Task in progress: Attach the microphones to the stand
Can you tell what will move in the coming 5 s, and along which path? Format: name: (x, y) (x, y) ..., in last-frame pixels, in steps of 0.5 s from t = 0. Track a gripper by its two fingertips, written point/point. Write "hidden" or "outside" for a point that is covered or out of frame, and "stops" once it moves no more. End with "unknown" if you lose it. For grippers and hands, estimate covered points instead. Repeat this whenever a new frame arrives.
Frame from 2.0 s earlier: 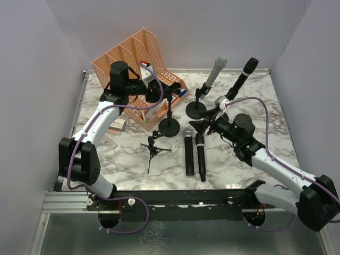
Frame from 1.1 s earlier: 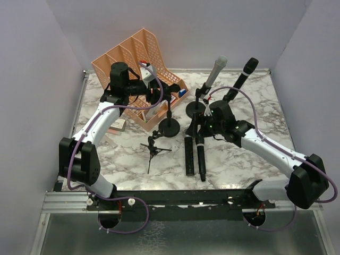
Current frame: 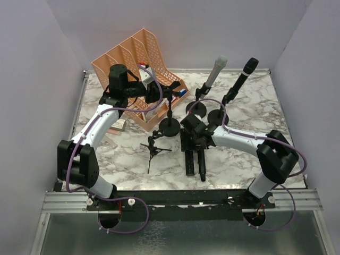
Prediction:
black microphone with silver mesh head: (189, 152) (189, 150) (188, 123) (187, 94) (182, 79) (176, 80) (174, 80) stops
robot's left gripper: (168, 89)/(169, 94) (168, 90)/(169, 94) (168, 90)/(169, 94) (168, 90)/(169, 94) (168, 90)/(169, 94) (168, 90)/(169, 94) (167, 90)/(169, 95) (167, 86)/(170, 99) (165, 84)/(170, 99) (156, 90)/(166, 104) (139, 95)/(155, 105)
robot's right gripper: (182, 149)/(194, 149) (185, 144)/(190, 144) (189, 109)/(195, 108) (190, 76)/(197, 74) (174, 77)/(180, 72) (168, 79)/(173, 73) (166, 79)/(171, 74) (165, 80)/(171, 73) (170, 78)/(184, 68) (191, 89)/(204, 83) (191, 115)/(204, 113)

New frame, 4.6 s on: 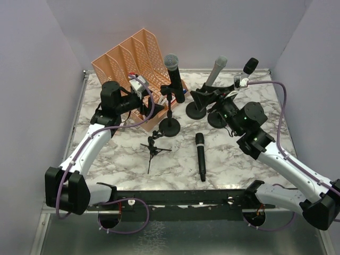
small black tripod microphone stand: (154, 148) (154, 148) (154, 148) (154, 148) (154, 148) (159, 148) (168, 148) (173, 149) stops
robot's left gripper: (154, 92)/(164, 106) (136, 95)/(152, 104) (125, 96)/(143, 101) (125, 99)/(144, 104) (112, 110)/(132, 109) (106, 118)/(126, 116) (120, 123)/(138, 126) (147, 134)/(157, 145) (166, 141)/(171, 154) (174, 144)/(176, 153) (176, 146)/(177, 148)
robot's right gripper: (192, 90)/(205, 86) (190, 119)/(202, 116) (171, 144)/(180, 136) (157, 156)/(163, 145) (145, 148)/(156, 141) (151, 145)/(156, 144) (166, 148)/(169, 147) (173, 148)/(176, 146) (172, 148)/(174, 146) (172, 149)/(174, 147) (171, 145)/(176, 141)

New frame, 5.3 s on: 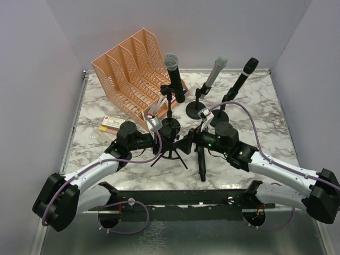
robot's right gripper: (174, 143)/(183, 137) (175, 138)/(181, 135) (172, 139)/(177, 135) (172, 137)/(175, 135) (171, 139)/(173, 137) (170, 140)/(172, 138) (170, 137)/(173, 135) (171, 135)/(174, 133) (170, 135)/(173, 133) (172, 137)/(172, 136) (172, 139)/(176, 126)

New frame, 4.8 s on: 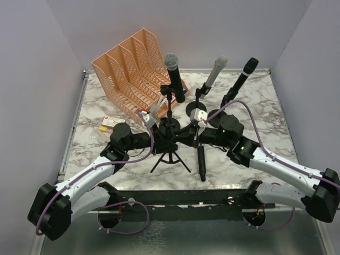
small black tripod microphone stand: (169, 146) (170, 146) (170, 147) (171, 148) (171, 149) (171, 148) (171, 148) (170, 145) (168, 140) (169, 134) (169, 135)
robot's left gripper: (178, 144)/(178, 146) (179, 144)/(179, 146) (179, 143)/(179, 145) (180, 145)/(180, 147) (180, 146)/(180, 148) (180, 145)/(180, 147) (180, 145)/(180, 147) (179, 145)/(179, 147) (176, 147)/(177, 149) (174, 144)/(175, 147) (168, 133)/(174, 145)
robot's right gripper: (173, 134)/(173, 133) (177, 136)/(183, 125) (172, 136)/(175, 134) (175, 140)/(176, 138) (176, 141)/(177, 134) (174, 139)/(179, 130) (169, 136)/(172, 130) (168, 127)/(170, 125) (167, 108)/(169, 106) (166, 107)/(168, 105) (165, 111)/(167, 109)

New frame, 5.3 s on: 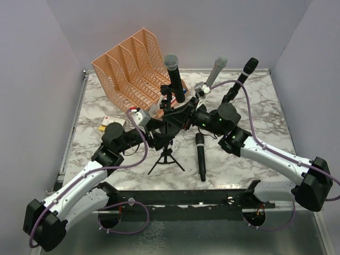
small black tripod microphone stand: (166, 140) (166, 140) (165, 140) (165, 140) (166, 140) (167, 140) (167, 140) (165, 136) (163, 131) (164, 133) (165, 134)
robot's left gripper: (168, 124)/(175, 135) (174, 128)/(175, 128) (174, 129)/(175, 129) (176, 133)/(177, 134) (177, 132)/(177, 132) (178, 130)/(178, 131) (178, 130)/(178, 131) (176, 126)/(176, 127) (173, 122)/(174, 123) stops
robot's right gripper: (163, 115)/(165, 113) (161, 116)/(163, 113) (175, 142)/(180, 131) (175, 145)/(179, 131) (173, 151)/(174, 138) (170, 148)/(171, 138) (170, 145)/(171, 142) (169, 140)/(169, 139) (172, 130)/(173, 134) (180, 136)/(184, 131) (173, 146)/(175, 135)

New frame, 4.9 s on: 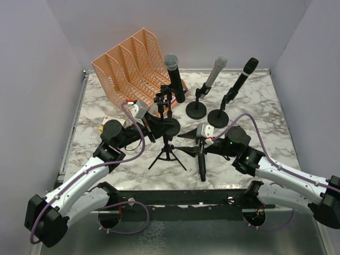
robot's right gripper: (175, 146)/(177, 136) (170, 148)/(170, 137) (169, 143)/(169, 139) (169, 142)/(169, 139) (167, 135)/(167, 135) (172, 123)/(176, 125) (171, 139)/(175, 129) (169, 143)/(170, 133) (169, 140)/(169, 134) (167, 138)/(168, 136) (166, 139)/(167, 137)

